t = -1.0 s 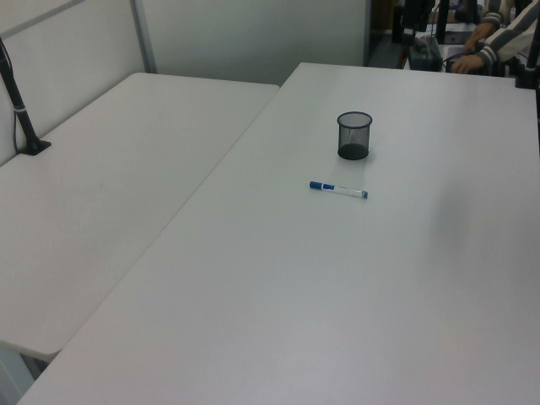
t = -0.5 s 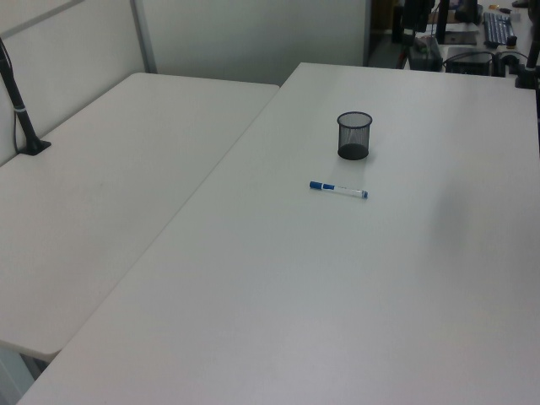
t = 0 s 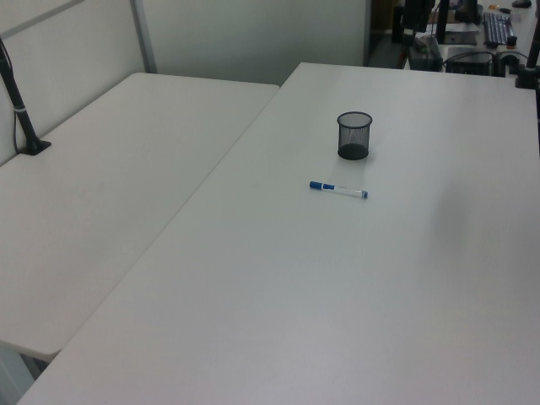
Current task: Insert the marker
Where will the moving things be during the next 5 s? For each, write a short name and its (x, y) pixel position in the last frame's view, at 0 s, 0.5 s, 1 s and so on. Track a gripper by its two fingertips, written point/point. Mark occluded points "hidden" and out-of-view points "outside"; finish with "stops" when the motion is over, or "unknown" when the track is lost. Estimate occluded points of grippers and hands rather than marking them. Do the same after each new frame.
blue and white marker: (338, 190) (338, 190) (338, 190) (338, 190) (338, 190) (336, 187) (333, 131) (354, 86) (358, 79) (350, 94) (348, 107)
gripper: (420, 32)/(408, 45) (413, 50)/(407, 64) (365, 100)/(354, 117) (334, 149)/(318, 167) (327, 172)/(314, 187) (317, 184)/(313, 188) (315, 117)/(310, 120) (337, 68)/(332, 70) (343, 61)/(339, 62) (337, 76)/(333, 78) (336, 85)/(328, 89)

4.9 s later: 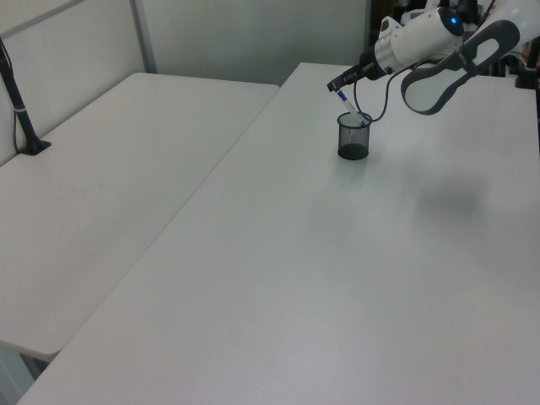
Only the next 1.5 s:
blue and white marker: (348, 104) (351, 128) stops
gripper: (335, 85)/(329, 88) (341, 76)/(324, 85) (348, 53)/(327, 62) (382, 44)/(361, 54)

